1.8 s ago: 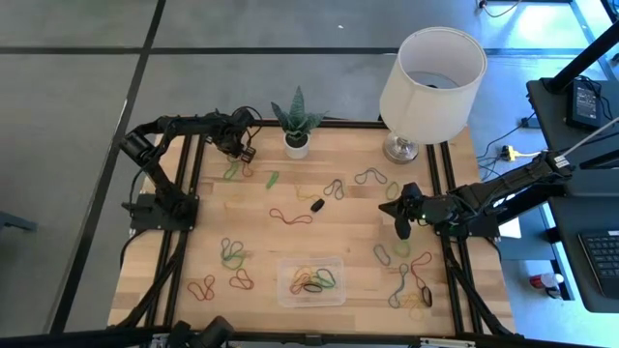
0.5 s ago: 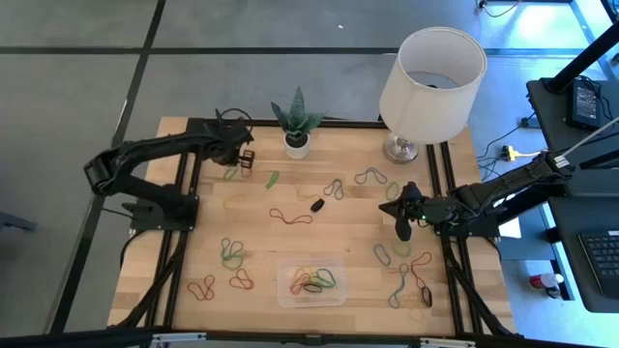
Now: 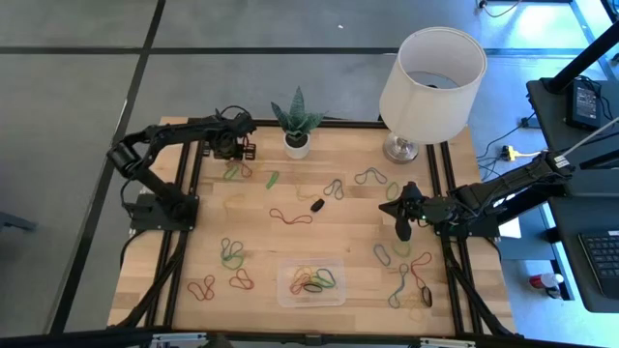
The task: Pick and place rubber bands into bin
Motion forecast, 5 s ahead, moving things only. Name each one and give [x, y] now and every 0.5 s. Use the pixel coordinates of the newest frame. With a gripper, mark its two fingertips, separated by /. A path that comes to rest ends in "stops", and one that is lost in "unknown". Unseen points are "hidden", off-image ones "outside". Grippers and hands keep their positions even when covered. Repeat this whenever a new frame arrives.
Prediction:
red rubber band: [241, 168] [241, 168] [241, 168] hidden hidden hidden hidden hidden hidden hidden [299, 275]
robot's left gripper: [228, 157]/[235, 157] [228, 163]/[233, 163] [229, 163]/[229, 163] [254, 171]/[254, 171] [293, 216]/[293, 216] [305, 275]/[305, 275] [305, 278]/[305, 278] [301, 269]/[303, 278] [297, 265]/[299, 274] [304, 270]/[304, 270] [303, 235]/[303, 235]

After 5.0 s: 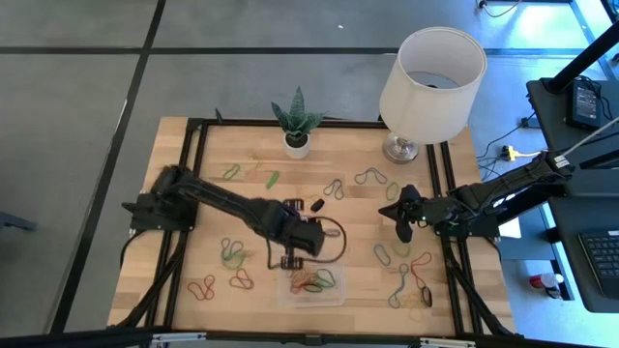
robot's left gripper: [303, 235]/[303, 235] [278, 222]/[278, 222] [257, 209]/[257, 209] [256, 204]/[256, 204] [253, 210]/[253, 210] stops
robot's right gripper: [378, 212]/[378, 212] [372, 212]/[372, 212] [347, 195]/[347, 195] [333, 187]/[338, 185] [334, 188]/[344, 185] [340, 194]/[340, 194] [348, 204]/[348, 204] [347, 232]/[347, 232] [314, 268]/[314, 268] [302, 283]/[302, 283] [298, 290]/[299, 288]

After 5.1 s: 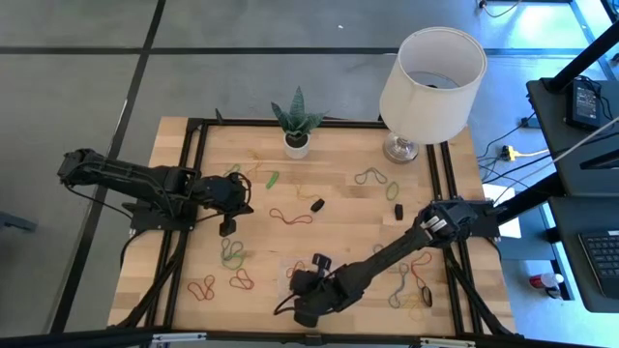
robot's left gripper: [253, 211]/[253, 212] [254, 211]/[254, 212] [256, 211]/[256, 211] [254, 216]/[254, 216] [250, 230]/[250, 231] [232, 255]/[234, 257] [210, 273]/[217, 278] [207, 286]/[214, 290] [209, 294]/[210, 295] [226, 299]/[226, 299] [275, 265]/[275, 265]
robot's right gripper: [299, 290]/[300, 287] [309, 285]/[312, 277] [325, 249]/[325, 249] [363, 223]/[363, 222] [378, 215]/[378, 215] [382, 212]/[383, 212] [383, 215]/[383, 214] [381, 215]/[381, 214] [378, 214]/[378, 214] [381, 220]/[381, 219] [384, 220]/[384, 220]

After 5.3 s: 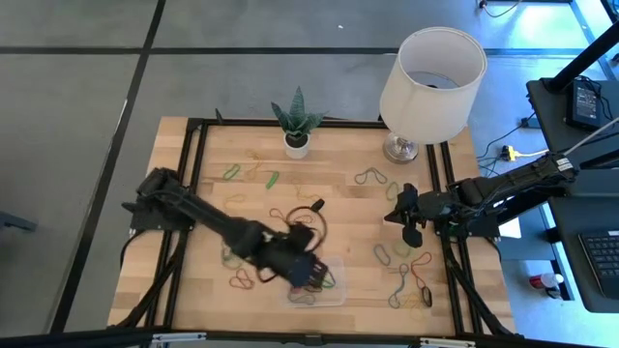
red rubber band: [303, 286] hidden hidden hidden hidden [330, 292] stops
robot's left gripper: [318, 260]/[318, 260] [332, 286]/[332, 286] [333, 292]/[334, 293] [330, 280]/[335, 286] [302, 240]/[302, 240] [271, 215]/[271, 215] [256, 202]/[256, 202] stops
robot's right gripper: [385, 220]/[385, 220] [385, 220]/[385, 220] [385, 220]/[385, 220] [385, 220]/[385, 220] [381, 221]/[381, 220] [375, 225]/[376, 225] [382, 248]/[386, 245] [382, 255]/[385, 253] [381, 246]/[381, 246] [331, 246]/[331, 246] [298, 267]/[298, 267]

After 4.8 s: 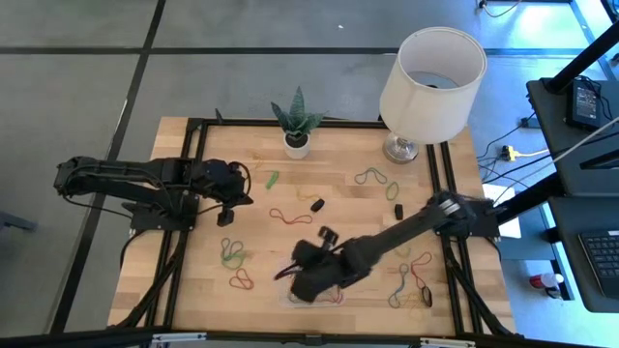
robot's left gripper: [253, 203]/[253, 203] [253, 204]/[253, 204] [253, 204]/[253, 204] [253, 199]/[253, 199] [253, 183]/[253, 184] [250, 163]/[255, 170] [251, 164]/[256, 169] [255, 168]/[256, 169] [252, 171]/[252, 171] [278, 199]/[278, 199] [305, 249]/[305, 249]
robot's right gripper: [300, 259]/[300, 259] [294, 273]/[295, 271] [295, 279]/[299, 271] [313, 256]/[314, 251] [329, 223]/[329, 222] [346, 217]/[346, 216] [346, 212]/[346, 212] [346, 211]/[346, 210] [356, 218]/[356, 218] [369, 237]/[369, 237] [383, 248]/[383, 248]

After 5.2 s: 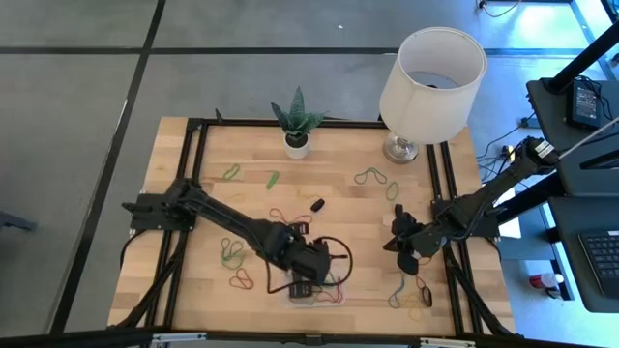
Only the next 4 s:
robot's left gripper: [311, 262]/[311, 262] [322, 273]/[322, 273] [321, 269]/[321, 276] [318, 246]/[318, 250] [297, 232]/[297, 232] [266, 208]/[266, 208] [255, 204]/[255, 205] stops
robot's right gripper: [384, 250]/[384, 249] [383, 251]/[384, 251] [384, 251]/[384, 251] [383, 251]/[383, 251] [384, 237]/[384, 237] [405, 231]/[406, 230] [401, 239]/[405, 235] [401, 243]/[404, 238] [404, 245]/[406, 242]

